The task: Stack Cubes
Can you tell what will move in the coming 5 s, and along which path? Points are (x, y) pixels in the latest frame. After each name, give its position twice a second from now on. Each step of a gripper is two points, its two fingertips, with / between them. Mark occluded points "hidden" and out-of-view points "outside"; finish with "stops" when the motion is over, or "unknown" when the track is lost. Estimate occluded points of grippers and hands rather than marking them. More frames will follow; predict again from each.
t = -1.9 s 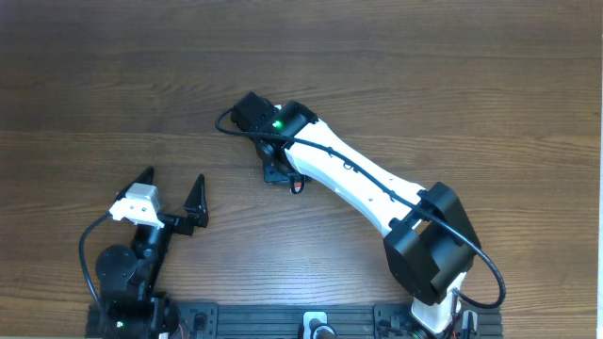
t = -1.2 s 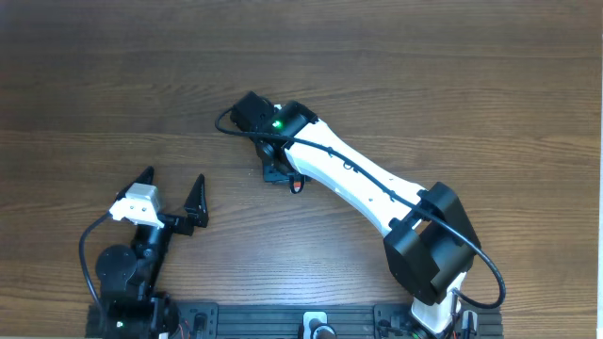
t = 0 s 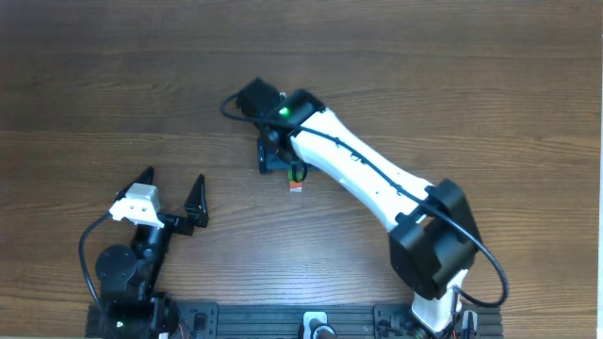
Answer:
robot's right gripper: (277, 162)/(318, 159) (328, 161)/(379, 164) (333, 181)/(378, 187) (335, 182)/(376, 185) (340, 181)/(374, 182) (339, 181)/(370, 180) (342, 182)/(364, 181) (344, 182)/(358, 181) (346, 182)/(356, 181) (347, 183)/(355, 182) (351, 174)/(357, 174)

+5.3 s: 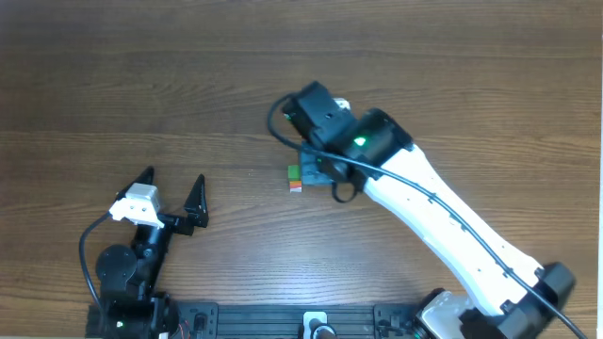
robot's right gripper: (319, 165)/(326, 165) (303, 166)/(309, 166) (297, 167)/(303, 167) (292, 167)/(298, 167) (292, 167)/(298, 166) (293, 166)/(299, 166) (292, 166)/(298, 166) (291, 166)/(298, 166) (285, 167)/(305, 166) (269, 161)/(315, 159) (347, 112)/(392, 117)

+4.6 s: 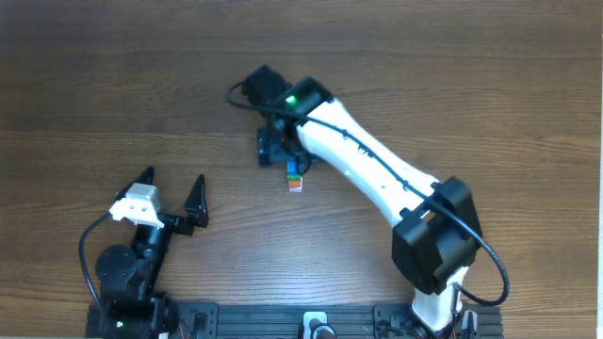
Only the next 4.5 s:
robot's right gripper: (275, 157)/(321, 154) (367, 102)/(413, 108) (416, 115)/(468, 122) (430, 146)/(485, 153) (423, 171)/(479, 169) (408, 171)/(461, 166) (405, 177)/(455, 172) stops

